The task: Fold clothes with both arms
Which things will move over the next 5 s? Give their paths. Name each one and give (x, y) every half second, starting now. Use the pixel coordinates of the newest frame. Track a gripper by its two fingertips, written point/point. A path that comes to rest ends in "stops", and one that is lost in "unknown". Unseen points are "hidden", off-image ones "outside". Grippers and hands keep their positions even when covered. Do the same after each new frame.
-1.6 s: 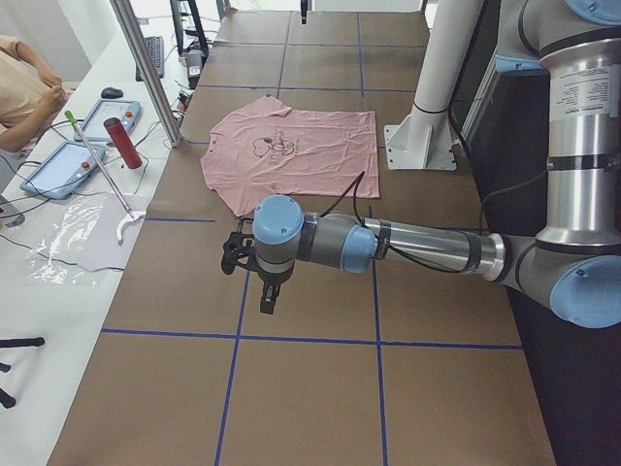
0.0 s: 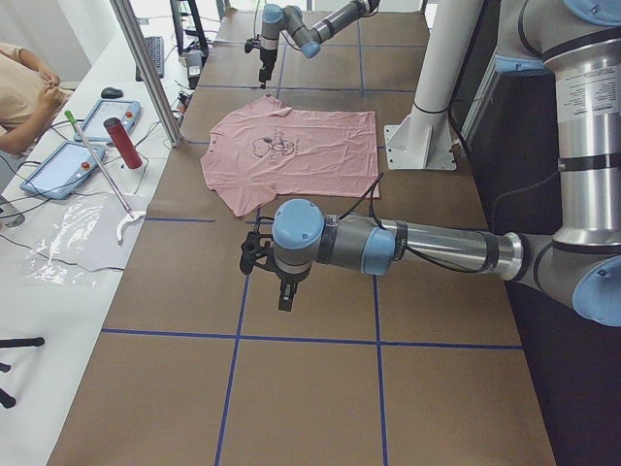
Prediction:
robot's left gripper: (286, 302)/(294, 268) (288, 298)/(295, 264) (288, 298)/(295, 264) (288, 298)/(295, 263) (288, 297)/(295, 263) (287, 295)/(295, 261) (287, 293)/(295, 259) (278, 274)/(286, 240) (252, 251)/(263, 221) (236, 234)/(243, 209) (237, 221)/(242, 199)
robot's right gripper: (264, 90)/(269, 82) (263, 98)/(268, 90) (266, 99)/(270, 93) (268, 98)/(269, 97) (266, 98)/(266, 98) (261, 113)/(261, 113) (252, 123)/(255, 120) (246, 121)/(254, 112) (251, 100)/(258, 93) (261, 74)/(269, 70) (268, 70)/(275, 66)

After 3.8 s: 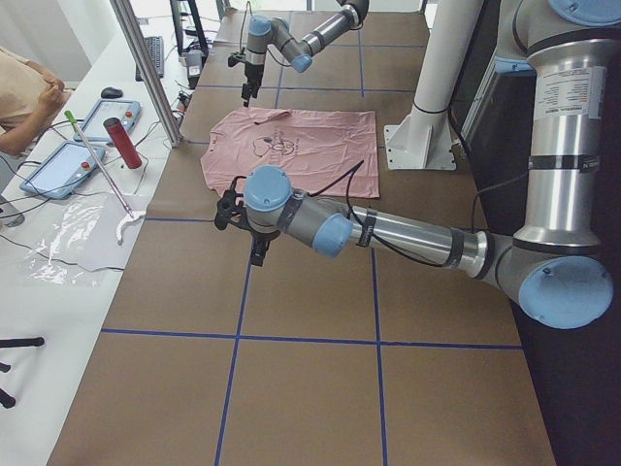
robot's left gripper: (260, 257)/(269, 226) (239, 238)/(248, 211) (234, 225)/(239, 202) (241, 219)/(244, 199) (236, 219)/(240, 201) (238, 222)/(242, 206) (238, 221)/(241, 207) (239, 215)/(240, 214) (239, 198)/(239, 198) (247, 171)/(247, 170) (241, 173)/(241, 172)
robot's right gripper: (248, 108)/(255, 100) (258, 80)/(266, 75) (266, 71)/(273, 67) (270, 70)/(277, 66) stops

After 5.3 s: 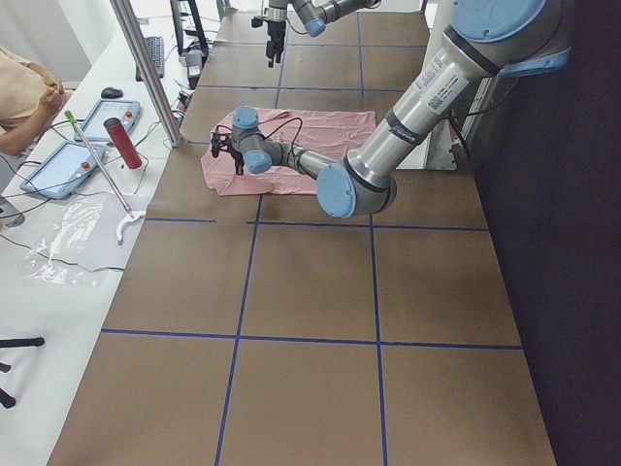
robot's left gripper: (239, 173)/(239, 172) (238, 172)/(239, 167) (243, 167)/(245, 152) (259, 170)/(260, 154) (283, 171)/(283, 154) (288, 180)/(287, 161) (289, 179)/(287, 159) (289, 180)/(287, 160) (289, 180)/(287, 160) (289, 181)/(287, 161) (293, 178)/(290, 158)
robot's right gripper: (271, 69)/(278, 65) (271, 69)/(278, 65) (272, 70)/(279, 67) (292, 80)/(302, 76) (325, 97)/(336, 94) (361, 111)/(371, 105) (371, 114)/(380, 108) (371, 115)/(379, 110) (370, 116)/(378, 111) (371, 116)/(376, 113) (370, 112)/(370, 112)

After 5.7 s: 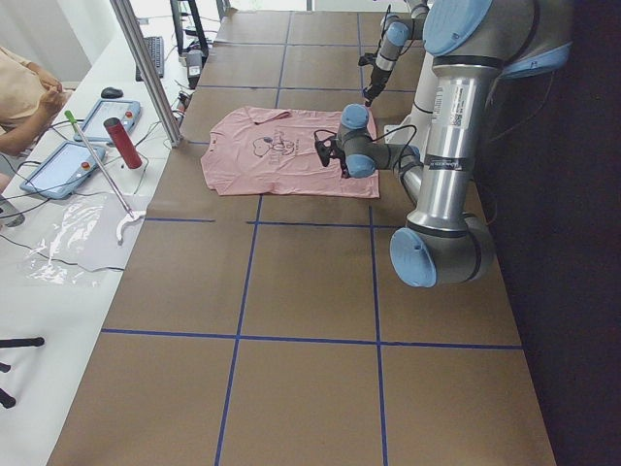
robot's left gripper: (342, 176)/(335, 159) (367, 187)/(358, 173) (374, 193)/(364, 181) (375, 195)/(366, 183) (376, 201)/(367, 189) (377, 198)/(368, 186) (377, 199)/(369, 188) (377, 200)/(369, 190) (375, 198)/(372, 193) (375, 190)/(374, 190) (385, 169)/(385, 169)
robot's right gripper: (367, 106)/(367, 106) (368, 106)/(368, 106) (369, 106)/(369, 106) (369, 106)/(369, 106) (369, 106)/(369, 106) (369, 106)/(369, 106) (369, 106)/(369, 106) (369, 106)/(369, 106) (369, 106)/(369, 106) (369, 106)/(369, 106) (372, 95)/(372, 95)

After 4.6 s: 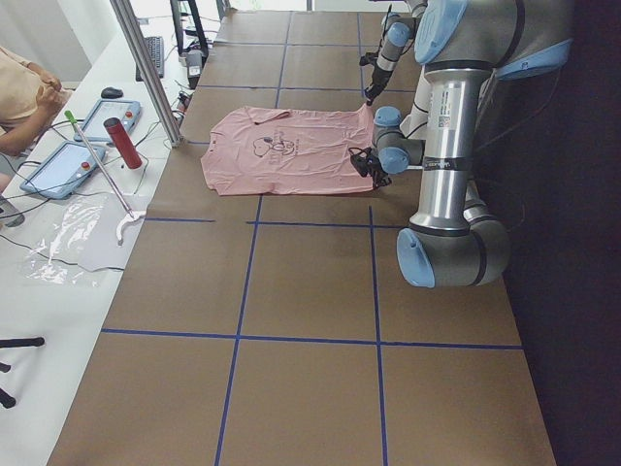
pink T-shirt: (290, 151) (290, 151) (289, 150) (281, 151) (272, 152) (263, 152) (259, 152) stops
robot's left gripper: (376, 188)/(375, 188) (385, 166)/(385, 166) (377, 150)/(377, 150) (337, 152)/(336, 152) (280, 167)/(280, 166) (242, 177)/(242, 176) (231, 180)/(231, 180) (229, 186)/(229, 185) (229, 191)/(229, 189) (229, 190)/(228, 183) (230, 190)/(228, 182)
robot's right gripper: (369, 105)/(369, 105) (372, 93)/(372, 93) (365, 89)/(365, 89) (331, 92)/(331, 92) (282, 96)/(282, 96) (257, 101)/(257, 101) (251, 104)/(251, 104) (250, 106)/(250, 106) (243, 106)/(248, 104) (249, 103)/(259, 99) (282, 103)/(293, 100)

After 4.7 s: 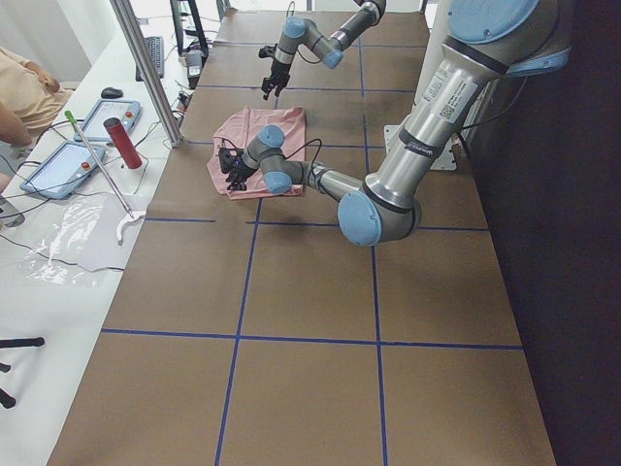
pink T-shirt: (257, 153) (257, 153) (257, 153) (257, 153) (257, 153) (275, 144) (300, 132) (317, 130) (333, 129) stops
robot's left gripper: (229, 190)/(228, 182) (230, 190)/(228, 182) (230, 187)/(229, 180) (230, 188)/(229, 180) (230, 189)/(229, 181) (230, 187)/(229, 179) (232, 181)/(230, 174) (250, 167)/(248, 158) (297, 165)/(293, 155) (332, 169)/(326, 159) (336, 170)/(330, 161)
robot's right gripper: (265, 102)/(275, 98) (287, 106)/(298, 103) (292, 109)/(303, 106) (296, 113)/(307, 109) (300, 113)/(303, 112) (310, 105)/(310, 105) (352, 93)/(352, 93) (395, 95)/(396, 94) (347, 85)/(355, 81) (313, 80)/(320, 76) (310, 81)/(318, 77)

